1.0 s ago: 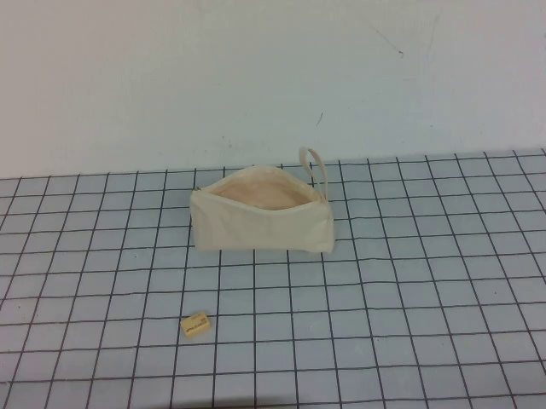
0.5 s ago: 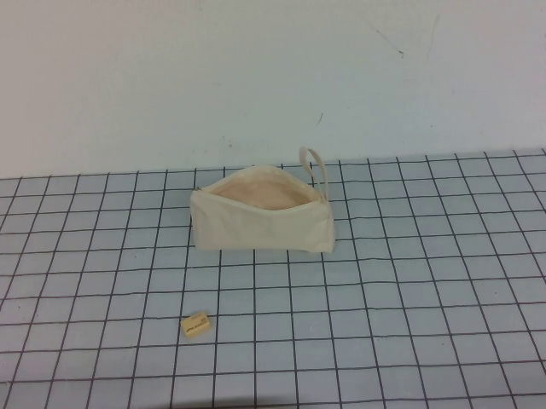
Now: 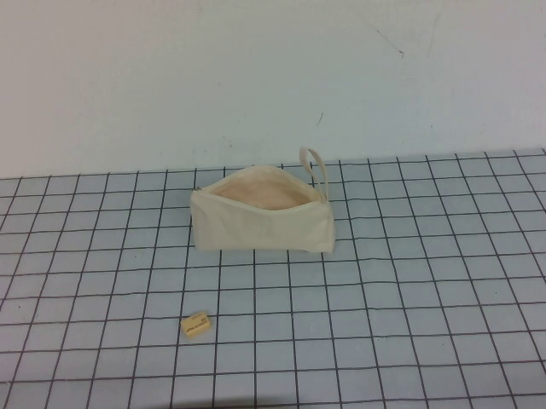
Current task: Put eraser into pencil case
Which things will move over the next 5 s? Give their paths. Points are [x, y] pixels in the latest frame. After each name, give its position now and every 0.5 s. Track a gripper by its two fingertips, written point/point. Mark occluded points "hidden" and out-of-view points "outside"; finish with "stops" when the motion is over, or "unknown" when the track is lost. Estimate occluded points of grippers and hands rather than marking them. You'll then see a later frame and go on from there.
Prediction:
robot's left gripper: outside outside outside outside [157, 265]/[157, 265] [180, 311]/[212, 324] [199, 330]/[213, 336] [230, 275]/[245, 278] [251, 162]/[281, 166] [228, 112]/[230, 113] [94, 86]/[94, 86]

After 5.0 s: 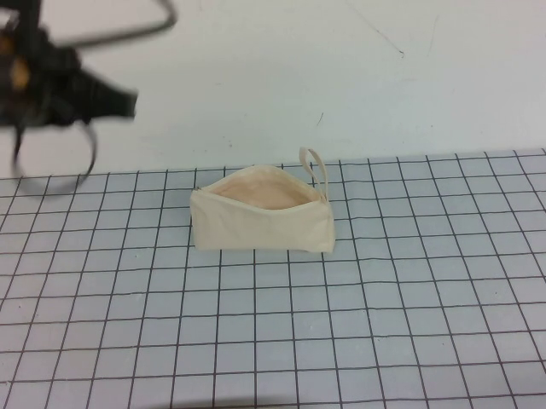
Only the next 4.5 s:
robot's left gripper: [94, 86]/[94, 86] [18, 250]/[19, 250] outside outside outside outside outside outside stops

